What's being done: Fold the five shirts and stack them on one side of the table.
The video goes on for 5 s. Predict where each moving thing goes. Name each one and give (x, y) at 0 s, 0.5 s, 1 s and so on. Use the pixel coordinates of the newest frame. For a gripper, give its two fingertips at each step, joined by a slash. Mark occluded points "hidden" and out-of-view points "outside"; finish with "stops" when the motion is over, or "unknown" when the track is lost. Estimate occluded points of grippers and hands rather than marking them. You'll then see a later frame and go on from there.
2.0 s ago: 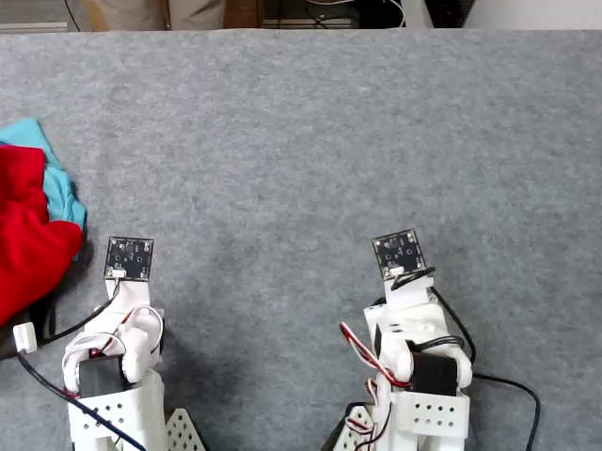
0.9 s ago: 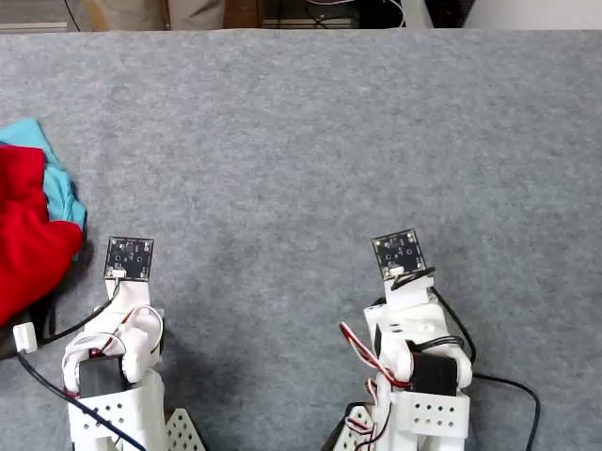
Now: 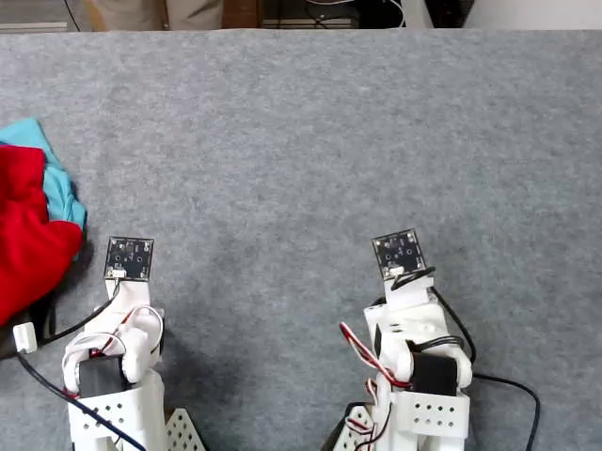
left gripper: (145, 333)/(154, 333) (145, 333)/(154, 333) (145, 333)/(154, 333) (145, 333)/(154, 333) (145, 333)/(154, 333) (139, 332)/(149, 332) (113, 329)/(123, 329) (86, 325)/(96, 325) (25, 335)/(37, 333) outside outside

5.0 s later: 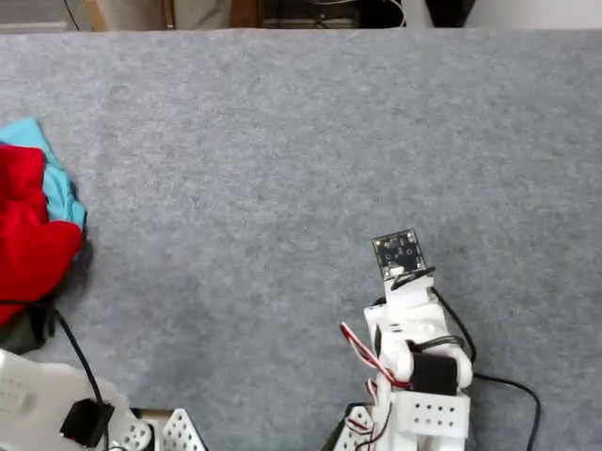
red shirt: (24, 235) (20, 240) (28, 238) (131, 231) (277, 228) (282, 235) (287, 242) stops
left gripper: outside outside outside (108, 192)/(116, 192) (252, 195)/(261, 197) outside outside (58, 318)/(69, 314) stops
right gripper: (388, 318)/(398, 316) (388, 318)/(398, 316) (388, 318)/(398, 316) (388, 318)/(398, 316) (400, 300)/(410, 298) (430, 255)/(439, 254) (460, 210)/(468, 210) (486, 191)/(532, 199) (449, 198)/(500, 205) (371, 222)/(405, 222) (292, 246)/(311, 240)

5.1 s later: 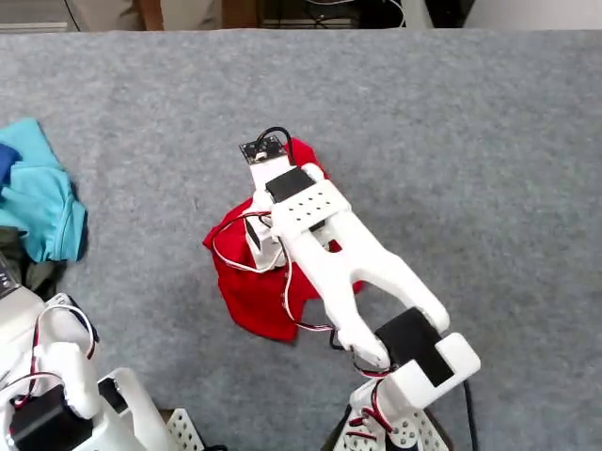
red shirt: (287, 242) (312, 239) (337, 235) (356, 246) (358, 246) (358, 246) (358, 246) (339, 228) (307, 197) (275, 166) (261, 197)
left gripper: (62, 315)/(72, 311) (92, 278)/(104, 275) (122, 241)/(135, 240) (206, 254)/(217, 251) (262, 223)/(283, 215) (269, 223)/(285, 218) (277, 223)/(287, 221) (268, 190)/(277, 189) (250, 133)/(259, 132) (231, 77)/(242, 75) (149, 136)/(161, 139)
right gripper: (277, 251)/(292, 243) (353, 229)/(365, 227) (429, 208)/(437, 210) (461, 265)/(471, 270) (472, 271)/(496, 285) (478, 273)/(501, 288) (483, 275)/(506, 291) (478, 251)/(502, 266) (466, 211)/(493, 223) (453, 170)/(483, 179) (451, 175)/(482, 185)

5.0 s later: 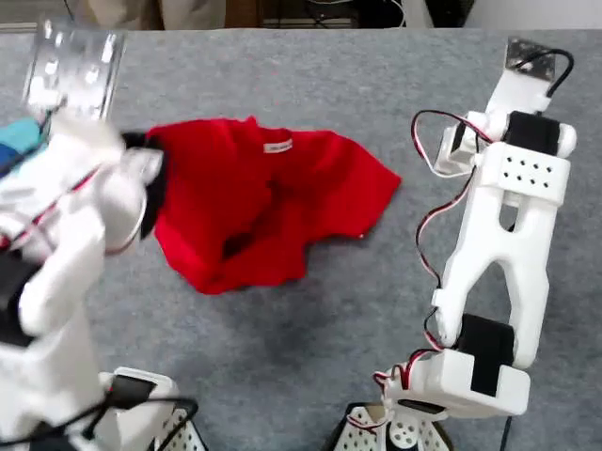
red shirt: (261, 197) (258, 208) (257, 219) (256, 228) (256, 228) (256, 228) (258, 222) (259, 219) (260, 218) (262, 218) (315, 201)
left gripper: (149, 136)/(161, 139) (128, 182)/(140, 188) (135, 187)/(173, 186) (141, 191)/(198, 185) outside outside outside outside outside outside outside
right gripper: (451, 175)/(482, 185) (396, 170)/(428, 175) (359, 164)/(398, 162) (312, 171)/(355, 162) (228, 229)/(261, 212) (144, 287)/(167, 261) (209, 228)/(223, 216) (247, 193)/(256, 189) (245, 193)/(254, 188) (243, 193)/(251, 188) (375, 168)/(384, 169)

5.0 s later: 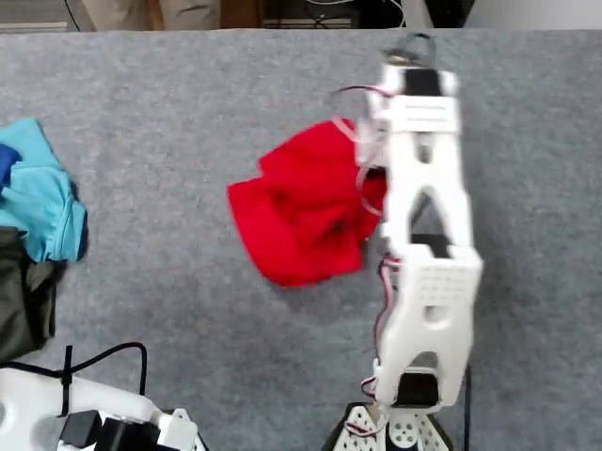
red shirt: (315, 201) (397, 223) (408, 228) (409, 228) (409, 228) (408, 228) (407, 228) (402, 229) (396, 230) stops
left gripper: outside (14, 254)/(47, 253) (218, 204)/(283, 200) (303, 192)/(336, 183) (315, 194)/(340, 188) (327, 197)/(343, 193) (339, 199)/(347, 197) (321, 203)/(329, 202) (303, 206)/(311, 207) (292, 209)/(300, 210) (292, 209)/(299, 210)
right gripper: (375, 168)/(384, 169) (475, 222)/(483, 226) (493, 242)/(516, 260) (542, 277)/(563, 305) (542, 277)/(563, 305) (542, 277)/(563, 305) (542, 277)/(563, 305) (492, 231)/(518, 251) (441, 184)/(474, 197) (407, 158)/(444, 166) (395, 163)/(434, 169)

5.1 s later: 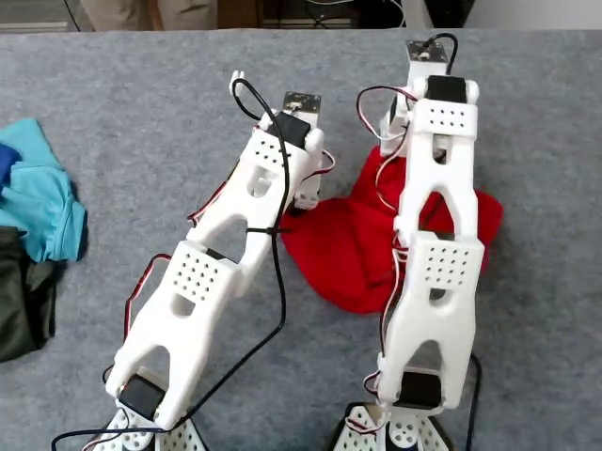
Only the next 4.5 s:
red shirt: (392, 230) (392, 230) (391, 228) (393, 221) (386, 220) (386, 220) (378, 202) (344, 159) (281, 148) (318, 268)
left gripper: (292, 209)/(299, 210) (292, 209)/(299, 210) (291, 209)/(299, 210) (287, 206)/(294, 208) (274, 196)/(282, 198) (277, 196)/(284, 198) (265, 163)/(274, 163) (208, 87)/(219, 85) (54, 90)/(69, 88) (1, 240)/(8, 245)
right gripper: (393, 164)/(432, 169) (395, 168)/(416, 171) (404, 161)/(413, 163) (422, 145)/(432, 148) (422, 151)/(432, 153) (431, 151)/(440, 154) (460, 133)/(470, 137) (497, 83)/(508, 87) (566, 34)/(577, 34) (600, 154)/(600, 159)

